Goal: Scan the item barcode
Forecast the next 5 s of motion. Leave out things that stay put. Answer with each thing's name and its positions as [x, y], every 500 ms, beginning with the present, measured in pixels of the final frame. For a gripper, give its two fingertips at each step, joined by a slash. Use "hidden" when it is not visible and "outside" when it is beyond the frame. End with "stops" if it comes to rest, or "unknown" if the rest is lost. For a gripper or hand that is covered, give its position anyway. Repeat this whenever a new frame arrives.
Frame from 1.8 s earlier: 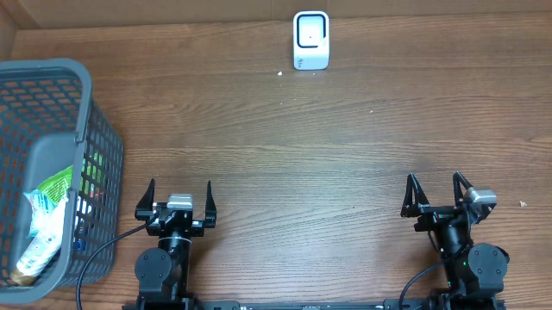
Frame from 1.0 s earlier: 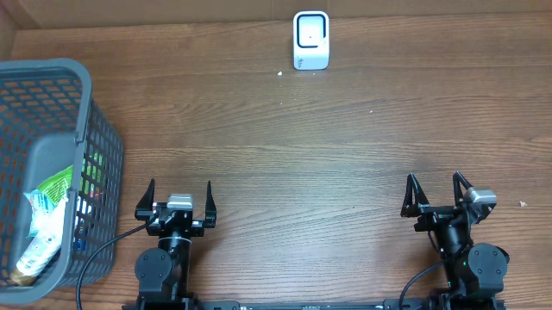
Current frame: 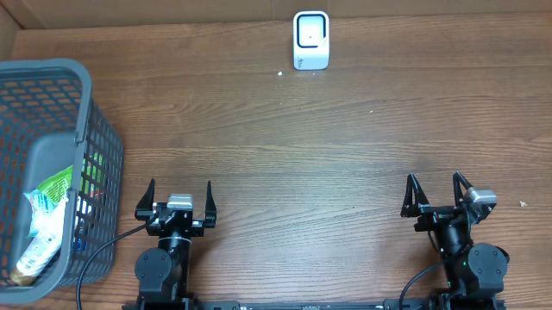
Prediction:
robot's right gripper: [408, 176]/[451, 173] [408, 176]/[451, 173] [408, 176]/[451, 173] [408, 176]/[451, 173] [408, 176]/[451, 173] [408, 176]/[451, 173] [408, 176]/[451, 173] [408, 176]/[451, 173] [414, 172]/[459, 170] [405, 174]/[453, 157] [392, 121]/[433, 102]

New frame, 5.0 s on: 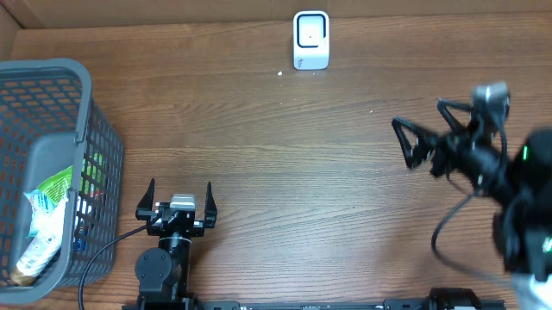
green snack bag: [71, 180] [71, 180] [71, 180] [71, 180] [71, 180] [71, 180] [76, 178] [85, 175] [87, 174] [91, 172] [91, 171]
robot's left gripper: [156, 181]/[204, 184] [160, 176]/[209, 181] [113, 127]/[179, 135] [77, 57]/[151, 62] outside/[31, 95] outside/[18, 151] [34, 201]/[61, 164] [86, 178]/[90, 174] [57, 150]/[57, 150] [50, 181]/[86, 150] [90, 195]/[111, 176]
robot's right gripper: [392, 121]/[433, 102] [386, 92]/[424, 85] [387, 85]/[425, 76] [387, 86]/[425, 77] [386, 89]/[424, 81] [386, 94]/[424, 87] stops

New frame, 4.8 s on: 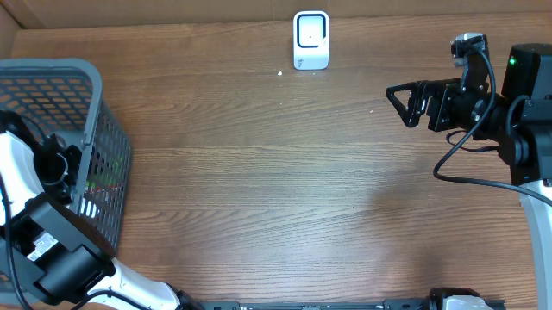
green snack bag: [93, 171] [88, 170] [83, 169] [82, 166] [83, 164] [77, 166] [48, 138] [73, 84] [206, 83] [296, 133] [296, 159]
robot's left gripper: [78, 199]/[110, 170] [103, 185]/[104, 185] [43, 141]/[44, 141] [52, 180]/[87, 148] [78, 196]/[109, 166] [97, 185]/[97, 184] [48, 149]/[48, 149] [64, 83]/[64, 83] [221, 94]/[222, 94] [297, 142]/[297, 142] [284, 165]/[313, 166]

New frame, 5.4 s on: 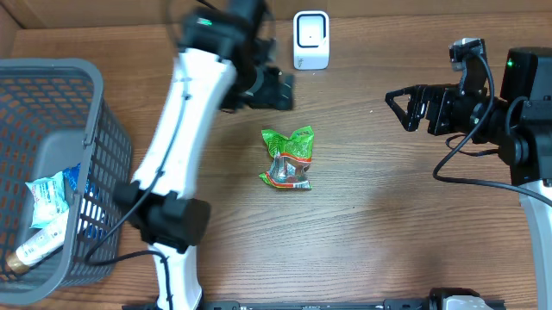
blue snack packet: [84, 201] [84, 201] [84, 201] [84, 201] [84, 199] [68, 173] [16, 115] [48, 67] [183, 96] [237, 145] [235, 168]
robot's left gripper: [247, 106]/[289, 106] [44, 123]/[96, 91] [14, 203]/[46, 161] [52, 192]/[77, 168] [87, 189]/[99, 181] [76, 173]/[77, 172] [6, 103]/[6, 102] [50, 61]/[50, 60] [188, 86]/[189, 86] [238, 132]/[238, 132] [220, 150]/[256, 136]

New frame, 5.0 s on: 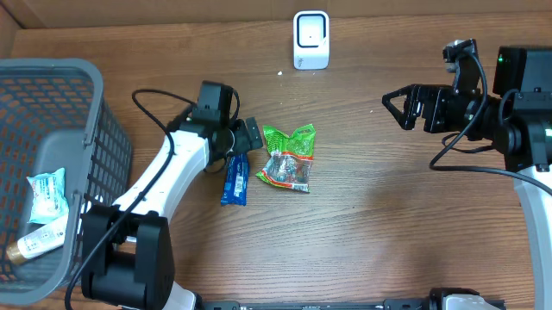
light teal packet: [48, 195] [48, 195] [48, 195] [48, 195] [48, 195] [48, 195] [48, 195] [42, 179] [26, 138] [71, 72] [178, 72]
robot's left gripper: [220, 150]/[256, 136] [141, 53]/[199, 45] outside/[23, 111] outside/[38, 146] [8, 202]/[46, 168] [5, 197]/[41, 170] [33, 211]/[64, 190] [45, 205]/[56, 198] [46, 175]/[46, 175] [51, 79]/[51, 79] [253, 72]/[253, 72]

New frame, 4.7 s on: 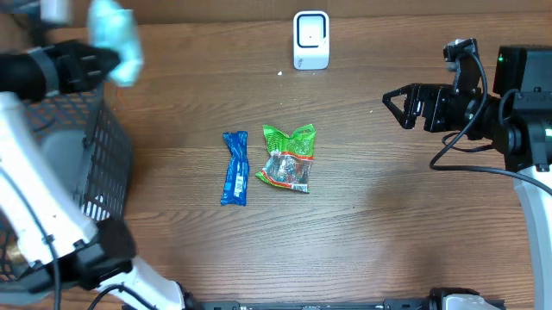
light teal packet: [115, 41] [221, 93] [327, 144] [370, 166] stops
white tube with gold cap: [59, 231] [59, 231] [59, 231] [59, 231] [59, 231] [59, 231] [59, 231] [59, 231] [59, 231] [59, 231] [66, 206]
robot's left gripper: [127, 57]/[127, 57] [308, 88]/[308, 88] [360, 150]/[368, 151] [345, 134]/[363, 134] [232, 41]/[259, 38] [24, 115]/[78, 78] [11, 229]/[28, 175] [57, 259]/[56, 214] [63, 255]/[57, 214] [61, 240]/[60, 224] [78, 207]/[78, 207]
robot's right gripper: [383, 101]/[419, 97] [385, 99]/[422, 96] [443, 82]/[480, 94] [446, 83]/[482, 97] [446, 84]/[482, 98] [444, 89]/[480, 104] [444, 89]/[479, 104] [444, 90]/[479, 105] [444, 90]/[479, 106] [443, 93]/[478, 109] [442, 95]/[477, 112]

